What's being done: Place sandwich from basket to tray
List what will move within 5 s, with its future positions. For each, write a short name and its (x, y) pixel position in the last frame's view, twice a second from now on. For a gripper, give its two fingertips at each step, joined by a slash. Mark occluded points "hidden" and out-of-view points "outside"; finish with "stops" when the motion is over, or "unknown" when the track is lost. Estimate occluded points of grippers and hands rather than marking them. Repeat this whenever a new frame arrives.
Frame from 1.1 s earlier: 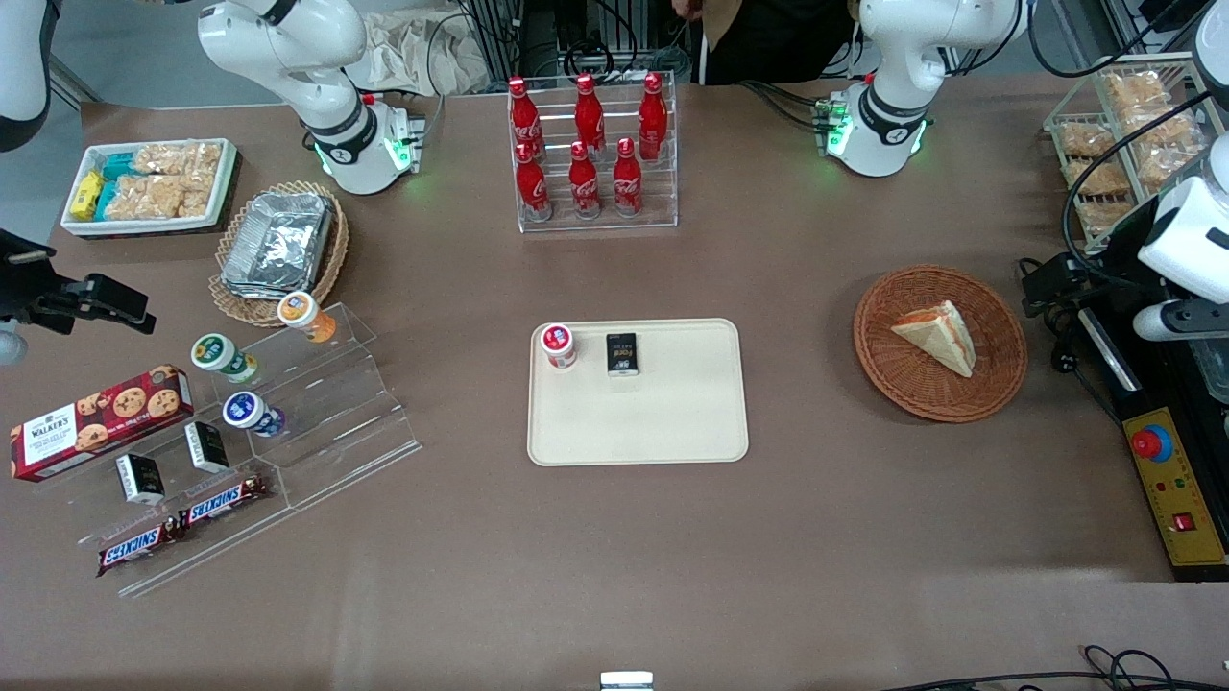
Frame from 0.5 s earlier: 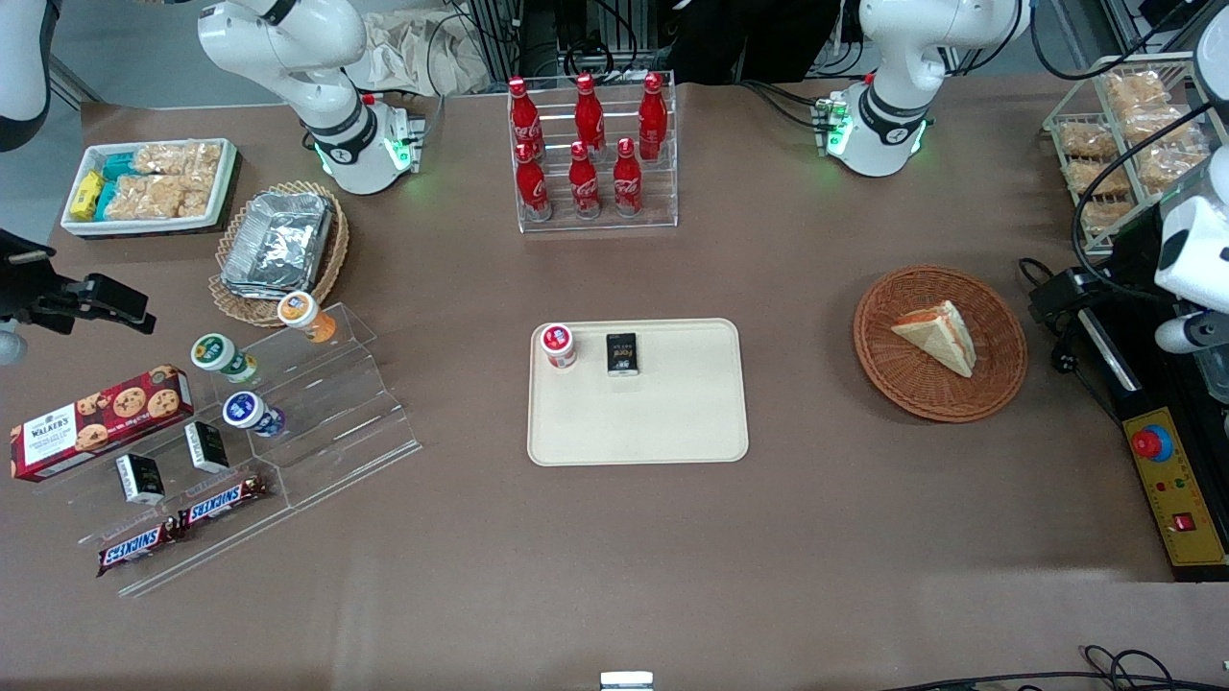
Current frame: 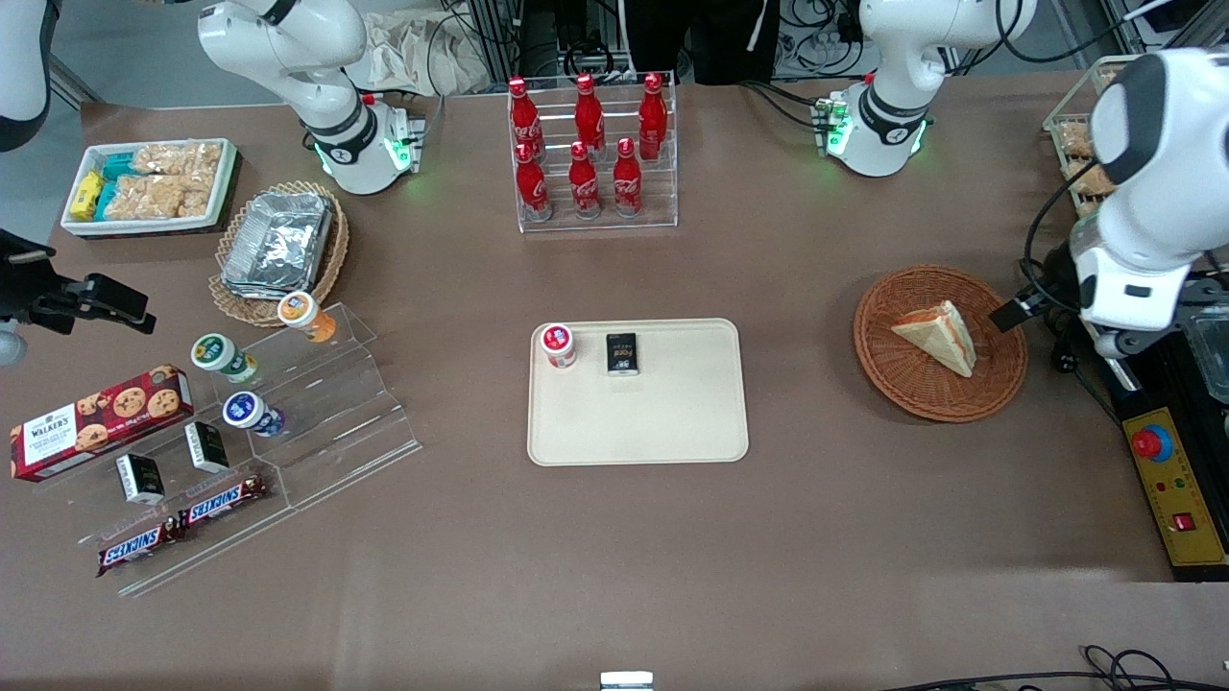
triangular sandwich: (939, 336) (939, 336) (939, 336) (939, 336) (933, 345) (934, 343) (923, 329) (856, 337) (761, 368) (694, 392) (701, 401)
right gripper: (993, 313)/(1001, 328) (966, 328)/(970, 343) (955, 334)/(959, 350) (947, 338)/(951, 354) (941, 343)/(946, 358) (945, 340)/(952, 355) (926, 319)/(933, 335) (847, 321)/(857, 335) (752, 368)/(767, 375) (685, 404)/(704, 406) (692, 413)/(712, 415)

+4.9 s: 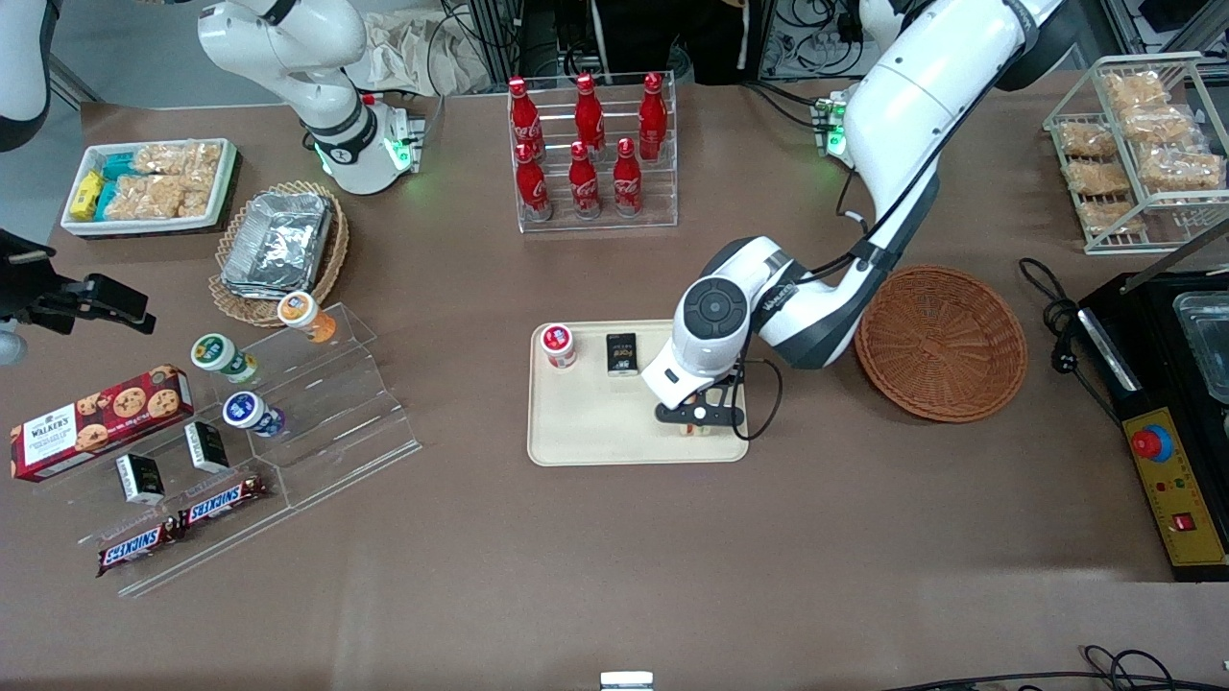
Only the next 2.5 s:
right gripper: (688, 411)/(707, 413) (703, 418)/(724, 420) (699, 418)/(728, 420) (810, 356)/(831, 365) (920, 294)/(934, 309) (1031, 232)/(1037, 253)

